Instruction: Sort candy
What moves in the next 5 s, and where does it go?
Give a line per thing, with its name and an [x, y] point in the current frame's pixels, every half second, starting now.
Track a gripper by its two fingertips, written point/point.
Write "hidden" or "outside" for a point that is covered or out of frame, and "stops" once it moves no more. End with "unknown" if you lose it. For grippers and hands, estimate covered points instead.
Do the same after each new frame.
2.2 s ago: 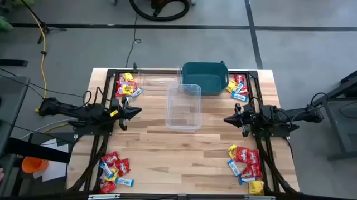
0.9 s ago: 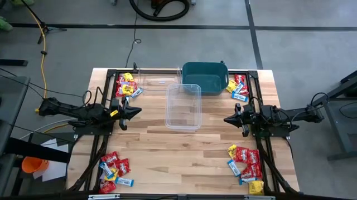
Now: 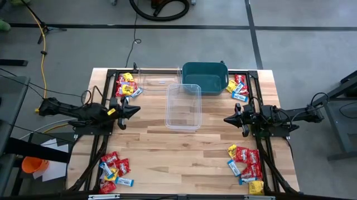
blue and white candy bar: [126, 103] [126, 103] [126, 103] [126, 103] [126, 103] [126, 103] [126, 103] [123, 99] [129, 80] [144, 65] [154, 76]
robot's left gripper: [140, 108]/[140, 108] [131, 92]/[131, 92] [147, 90]/[149, 92] [122, 105]/[129, 107] [123, 101]/[129, 101] [122, 101]/[128, 101] [122, 102]/[127, 103] [121, 102]/[122, 102] [126, 77]/[126, 77] [154, 71]/[154, 71] [160, 88]/[160, 88]

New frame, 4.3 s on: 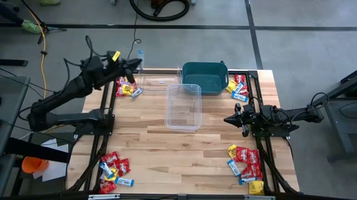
blue and white candy bar: [141, 60] [150, 72] [160, 83] [164, 89] [166, 88] [177, 84] [192, 74] [198, 74] [199, 84] stops
robot's left gripper: [143, 60]/[143, 60] [158, 81]/[158, 81] [164, 90]/[164, 90] [164, 90]/[164, 90] [164, 88]/[164, 88] [174, 87]/[174, 87] [194, 70]/[194, 70] [196, 70]/[198, 72] [188, 60]/[193, 65] [157, 73]/[162, 78] [142, 84]/[146, 88]
robot's right gripper: [224, 120]/[224, 120] [224, 120]/[224, 120] [224, 120]/[224, 120] [226, 108]/[226, 108] [246, 83]/[246, 83] [228, 81]/[228, 81] [225, 75]/[225, 75] stops

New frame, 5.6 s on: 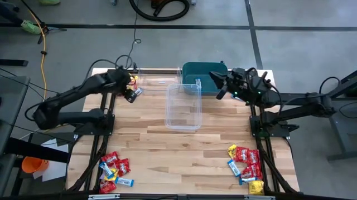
blue and white candy bar: [136, 93] [136, 93] [136, 93] [136, 92] [134, 87] [131, 82] [132, 65] [156, 77] [170, 84] [193, 84] [204, 72]
robot's left gripper: [126, 91]/[131, 94] [131, 95]/[136, 99] [133, 93]/[137, 98] [133, 94]/[137, 98] [132, 95]/[134, 96] [127, 88]/[127, 88] [131, 68]/[131, 68] [158, 83]/[158, 83] [170, 89]/[170, 89] [192, 85]/[192, 85] [202, 74]/[203, 76]

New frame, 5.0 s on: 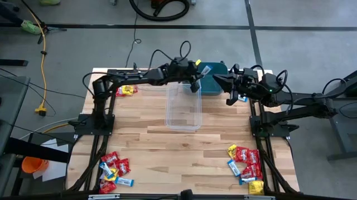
blue and white candy bar: [205, 72] [207, 87] stops
robot's left gripper: [202, 74]/[203, 76] [193, 68]/[197, 74] [170, 77]/[171, 83] [157, 86]/[157, 94] [157, 86]/[157, 93] [157, 84]/[157, 91] [157, 84]/[157, 91] [157, 84]/[157, 91] [156, 83]/[157, 90] [155, 82]/[156, 89] [153, 81]/[153, 89]
robot's right gripper: [213, 76]/[213, 76] [214, 72]/[214, 72] [211, 75]/[212, 72] [206, 83]/[207, 79] [232, 72]/[236, 71] [240, 96]/[244, 95] [240, 100]/[243, 97] [241, 101]/[244, 98] [239, 100]/[242, 97] [244, 100]/[244, 100] [249, 97]/[249, 97]

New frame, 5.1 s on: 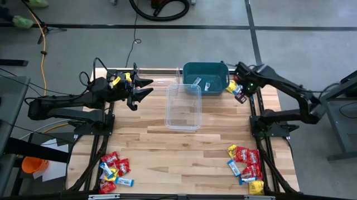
blue and white candy bar: [208, 87] [208, 87] [208, 87] [208, 87] [208, 87] [215, 87] stops
blue and white candy bar: [239, 92] [217, 78] [211, 61] [207, 66] [201, 84] [197, 86] stops
robot's left gripper: [153, 81]/[153, 89] [153, 80]/[153, 87] [153, 79]/[153, 86] [153, 80]/[153, 86] [153, 80]/[153, 86] [150, 76]/[150, 83] stops
robot's right gripper: [246, 94]/[246, 94] [218, 86]/[218, 86] [211, 67]/[211, 67] [208, 66]/[208, 66] [208, 65]/[212, 62] [210, 67]/[213, 63] [206, 79]/[208, 75] [235, 68]/[243, 69] [238, 73]/[246, 74] [238, 81]/[245, 83] [238, 86]/[245, 90]

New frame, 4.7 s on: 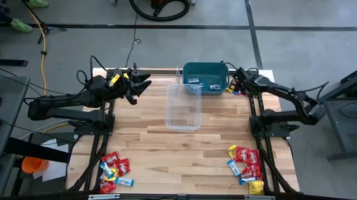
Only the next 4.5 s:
blue and white candy bar: [239, 88] [239, 88] [239, 89] [238, 90] [238, 91] [239, 78] [227, 67] [212, 84] [205, 80] [198, 76]
robot's right gripper: [238, 90]/[245, 92] [239, 86]/[245, 90] [239, 85]/[244, 90] [237, 87]/[242, 91] [240, 90]/[241, 90] [245, 75]/[245, 75] [222, 69]/[222, 69] [212, 84]/[212, 84] [205, 72]/[205, 72] [198, 66]/[201, 64]

